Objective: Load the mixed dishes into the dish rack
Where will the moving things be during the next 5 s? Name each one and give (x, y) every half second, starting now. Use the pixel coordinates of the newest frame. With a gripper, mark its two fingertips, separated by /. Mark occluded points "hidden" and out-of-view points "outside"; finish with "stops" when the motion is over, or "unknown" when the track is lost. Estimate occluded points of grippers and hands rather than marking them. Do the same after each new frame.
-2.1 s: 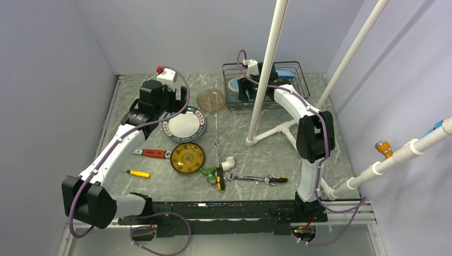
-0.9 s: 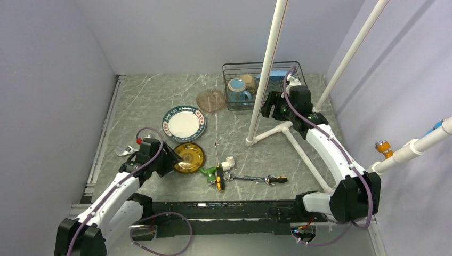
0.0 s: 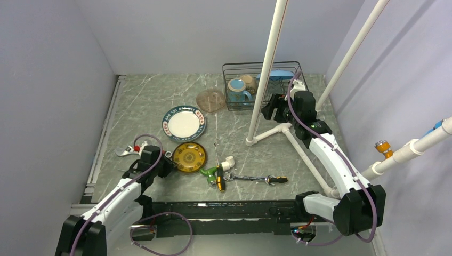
yellow patterned plate: (189, 157) (188, 154) (187, 131) (207, 111) (227, 106) (233, 106) (241, 104) (261, 90) (273, 85) (272, 84) hidden
robot's left gripper: (176, 165)/(176, 164) (174, 160)/(174, 160) (171, 136)/(171, 136) (189, 110)/(189, 110) (212, 101)/(212, 101) (218, 99)/(218, 99) (202, 97)/(210, 97) (189, 99)/(200, 102) (188, 102)/(200, 105) stops
robot's right gripper: (262, 109)/(276, 111) (262, 109)/(277, 110) (257, 107)/(270, 107) (243, 109)/(251, 109) (238, 107)/(243, 108) (240, 109)/(241, 109) (247, 110)/(248, 111) (269, 93)/(270, 93) (282, 84)/(283, 83) (280, 86)/(281, 84) (284, 77)/(284, 76)

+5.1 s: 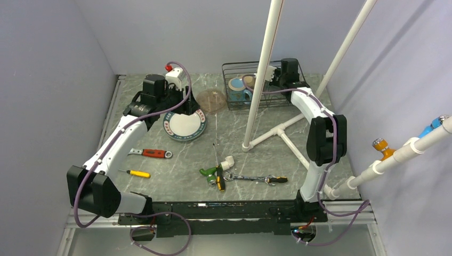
robot's left gripper: (188, 104)/(200, 106) (188, 104)/(200, 107) (189, 104)/(200, 107) (188, 104)/(200, 107) (188, 104)/(200, 107) (188, 104)/(200, 107) (185, 105)/(199, 108) (178, 101)/(195, 105) (169, 102)/(186, 103) (163, 112)/(179, 109) (159, 118)/(173, 112)
robot's right gripper: (284, 76)/(284, 75) (283, 70)/(283, 69) (282, 71)/(282, 70) (279, 76)/(279, 74) (280, 78)/(280, 72) (282, 86)/(282, 79) (284, 92)/(287, 85) (276, 102)/(282, 96) (273, 110)/(284, 106) (266, 106)/(280, 107) (258, 114)/(272, 114)

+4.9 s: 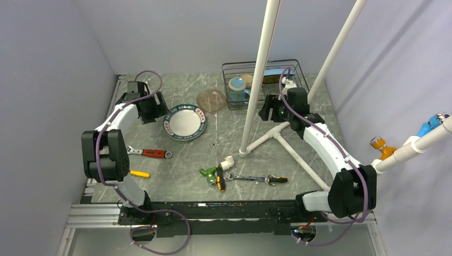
translucent pinkish plate: (211, 100) (211, 100) (212, 101) (213, 100) (201, 90) (185, 80) (194, 94) (209, 112) (218, 123) (224, 127) (223, 127)
robot's left gripper: (156, 120)/(171, 114) (178, 92)/(188, 90) (194, 100)/(201, 97) (200, 98)/(201, 97) (187, 91)/(187, 91) (168, 74)/(168, 74) (171, 92)/(171, 92) (193, 104)/(193, 104) (205, 111)/(205, 111) (212, 114)/(212, 114) (213, 114)/(214, 114)
robot's right gripper: (260, 113)/(273, 114) (254, 117)/(267, 118) (256, 116)/(269, 117) (257, 115)/(270, 116) (257, 116)/(271, 117) (261, 113)/(274, 115) (261, 107)/(275, 109) (247, 106)/(258, 106) (231, 116)/(238, 115) (230, 120)/(233, 120) (230, 123)/(230, 123)

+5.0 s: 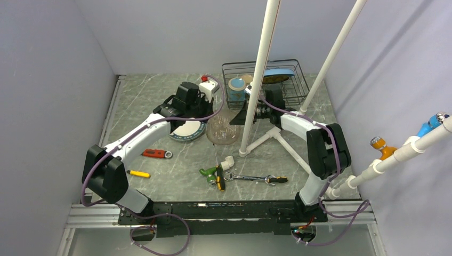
translucent pinkish plate: (223, 127) (246, 107) (270, 85) (283, 75) hidden hidden hidden hidden hidden hidden hidden
robot's left gripper: (213, 114)/(214, 114) (199, 103)/(211, 109) (196, 102)/(208, 107) stops
robot's right gripper: (230, 123)/(230, 123) (250, 106)/(250, 106) (283, 81)/(284, 81) (291, 71)/(291, 70) (286, 71)/(286, 70) (283, 76)/(283, 76) (285, 70)/(285, 69) (282, 69)/(282, 68) (280, 68)/(280, 68) (278, 70)/(278, 69) (276, 76)/(276, 69)

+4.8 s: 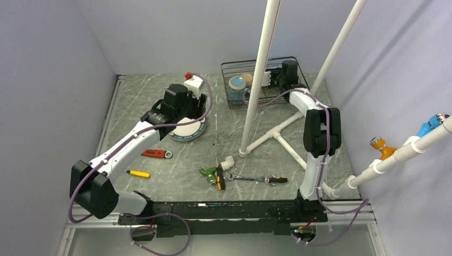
robot's left gripper: (193, 104)/(205, 109) (193, 104)/(205, 109) (190, 103)/(203, 108) (178, 101)/(193, 104) (161, 106)/(177, 104) (162, 134)/(173, 126) (164, 135)/(171, 130) (167, 132)/(169, 131) (163, 131)/(165, 130) (168, 127)/(168, 126) (173, 139)/(173, 139)
robot's right gripper: (277, 75)/(277, 69) (276, 83)/(277, 72) (278, 92)/(283, 77) (278, 101)/(292, 86) (272, 100)/(292, 100) (264, 108)/(282, 111) (262, 111)/(280, 114) stops

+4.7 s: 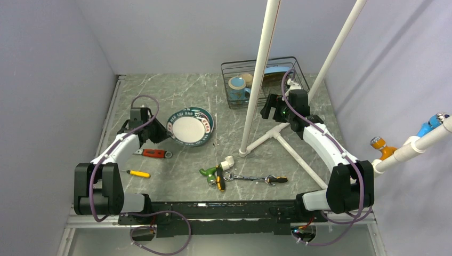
white plate with lettered green rim: (189, 128) (191, 129) (193, 129) (194, 128) (193, 128) (193, 123) (203, 111) (225, 104) (236, 106) (244, 100) (252, 95)
robot's left gripper: (171, 135)/(172, 134) (173, 140)/(174, 139) (172, 141)/(179, 134) (175, 135)/(176, 134) (174, 133)/(174, 133) (173, 128)/(173, 128) (181, 114)/(181, 114) (206, 100)/(206, 100) (218, 104)/(218, 104) (209, 107)/(215, 106) (199, 105)/(209, 104)
robot's right gripper: (262, 112)/(279, 114) (261, 112)/(279, 115) (261, 113)/(279, 116) (261, 113)/(279, 116) (261, 113)/(278, 116) (258, 114)/(275, 118) (253, 107)/(267, 113) (247, 106)/(256, 110) (248, 106)/(250, 107) (250, 103)/(251, 103) (268, 91)/(269, 91)

